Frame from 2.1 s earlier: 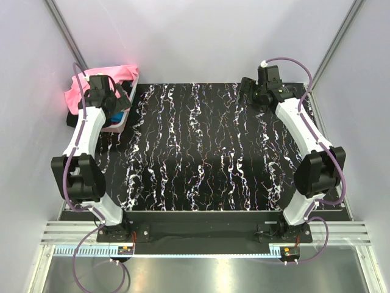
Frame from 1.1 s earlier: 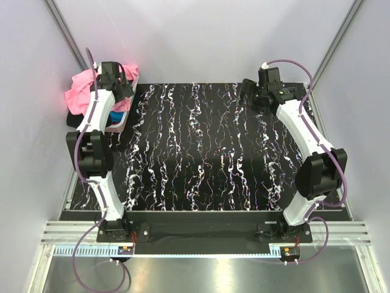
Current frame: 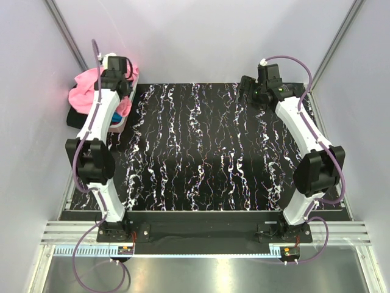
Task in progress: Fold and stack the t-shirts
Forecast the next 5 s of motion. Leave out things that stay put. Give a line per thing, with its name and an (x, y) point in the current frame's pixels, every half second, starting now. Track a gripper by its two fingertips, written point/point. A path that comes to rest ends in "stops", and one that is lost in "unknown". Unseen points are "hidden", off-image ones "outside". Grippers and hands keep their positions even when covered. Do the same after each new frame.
pink t-shirt: (102, 91) (153, 122) (217, 167) (230, 176) (230, 176) (230, 176) (230, 176) (230, 176) (229, 176) (224, 175) (200, 167)
robot's left gripper: (121, 93)/(121, 93) (188, 98)/(188, 99) (145, 95)/(169, 94) (169, 132)/(188, 131) (171, 174)/(183, 173) (193, 173)/(203, 170) (185, 170)/(194, 168) (186, 175)/(192, 173) (190, 175)/(190, 175) (185, 158)/(185, 158) (155, 130)/(155, 130)
robot's right gripper: (235, 102)/(254, 107) (248, 100)/(267, 107) (248, 103)/(267, 112) (251, 120)/(269, 128) (249, 142)/(267, 151) (247, 147)/(265, 156) (246, 149)/(263, 158) (247, 156)/(263, 166) (253, 166)/(262, 171) (258, 170)/(262, 172) (252, 159)/(264, 166)

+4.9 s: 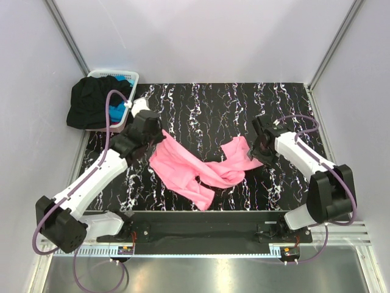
pink t-shirt: (201, 168) (196, 161) (196, 162) (192, 166) (186, 170) (186, 169) (184, 162) (186, 153) (189, 145) (200, 143) (211, 129)
robot's left gripper: (160, 132)/(160, 132) (147, 128)/(147, 128) (144, 134)/(144, 134) (126, 166)/(126, 166) (120, 178)/(120, 178) (119, 178)/(119, 178) (112, 157)/(112, 157) (104, 139)/(104, 139) (83, 128)/(83, 127) (100, 105)/(100, 105) (151, 85)/(160, 80)
robot's right gripper: (253, 160)/(265, 167) (246, 161)/(256, 166) (250, 163)/(250, 163) (244, 153)/(254, 158) (240, 150)/(247, 153) (244, 155)/(244, 155) (255, 118)/(255, 118) (278, 99)/(278, 99) (297, 93)/(297, 93) (301, 80)/(301, 80) (260, 82)/(263, 83)

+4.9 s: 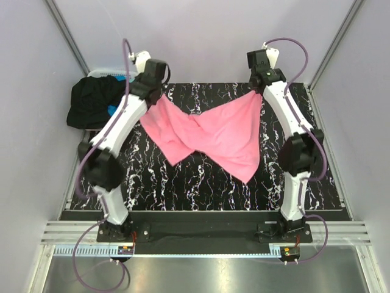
pink t-shirt: (210, 131) (212, 123) (213, 123) (213, 123) (213, 123) (213, 123) (213, 123) (211, 132) (210, 133) (208, 134) (196, 143)
robot's left gripper: (152, 88)/(153, 88) (144, 94)/(162, 85) (157, 137)/(171, 132) (170, 149)/(180, 143) (172, 151)/(180, 146) (173, 151)/(180, 146) (174, 149)/(174, 149) (159, 134)/(159, 134) (156, 138)/(156, 138) (153, 139)/(153, 139) (132, 138)/(132, 138)
robot's right gripper: (260, 86)/(260, 86) (258, 75)/(271, 80) (240, 128)/(251, 131) (240, 137)/(251, 141) (240, 138)/(251, 143) (239, 139)/(250, 144) (239, 149)/(250, 153) (240, 164)/(249, 170) (238, 172)/(246, 177) (242, 175)/(242, 175) (258, 148)/(258, 148)

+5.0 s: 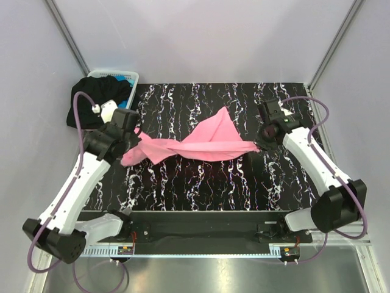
pink t-shirt: (195, 144) (183, 153) (184, 141) (187, 134) (188, 134) (188, 134) (188, 134) (187, 135) (184, 141) (185, 142) (189, 140)
robot's left gripper: (131, 139)/(131, 139) (104, 129)/(104, 129) (103, 133)/(103, 133) (120, 131)/(120, 131) (126, 131)/(126, 131) (127, 132)/(127, 132) (129, 134)/(129, 134) (130, 134)/(130, 134) (130, 134)/(130, 134) stops
robot's right gripper: (259, 147)/(259, 147) (276, 123)/(276, 123) (267, 79)/(267, 79) (243, 99)/(258, 105) (228, 127)/(236, 130) (223, 145)/(230, 148) (218, 141)/(224, 142) (224, 138)/(224, 138) (221, 106)/(232, 109) (224, 130)/(236, 132) (223, 137)/(233, 139)

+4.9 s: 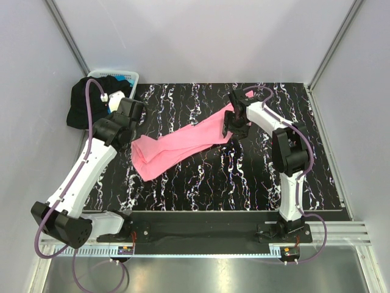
robot's right gripper: (225, 137)/(237, 139) (220, 137)/(228, 139) (221, 141)/(226, 142) (224, 136)/(224, 136) (211, 107)/(215, 108) (215, 124)/(220, 125) (221, 120)/(226, 121) (225, 120)/(229, 121) (230, 120)/(234, 121) (230, 122)/(230, 122) (224, 111)/(224, 111)

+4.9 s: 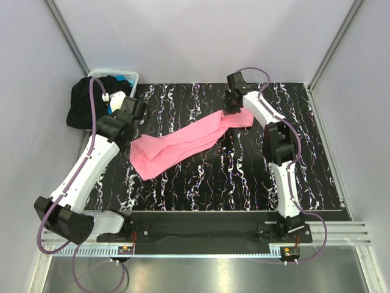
robot's right gripper: (226, 114)/(226, 114) (217, 105)/(221, 106) (220, 109)/(224, 110) (222, 104)/(226, 105) (228, 111)/(228, 111) (223, 107)/(223, 107) (228, 109)/(228, 109) (229, 115)/(231, 116) (223, 116)/(227, 117) (225, 114)/(225, 114) (247, 107)/(247, 107)

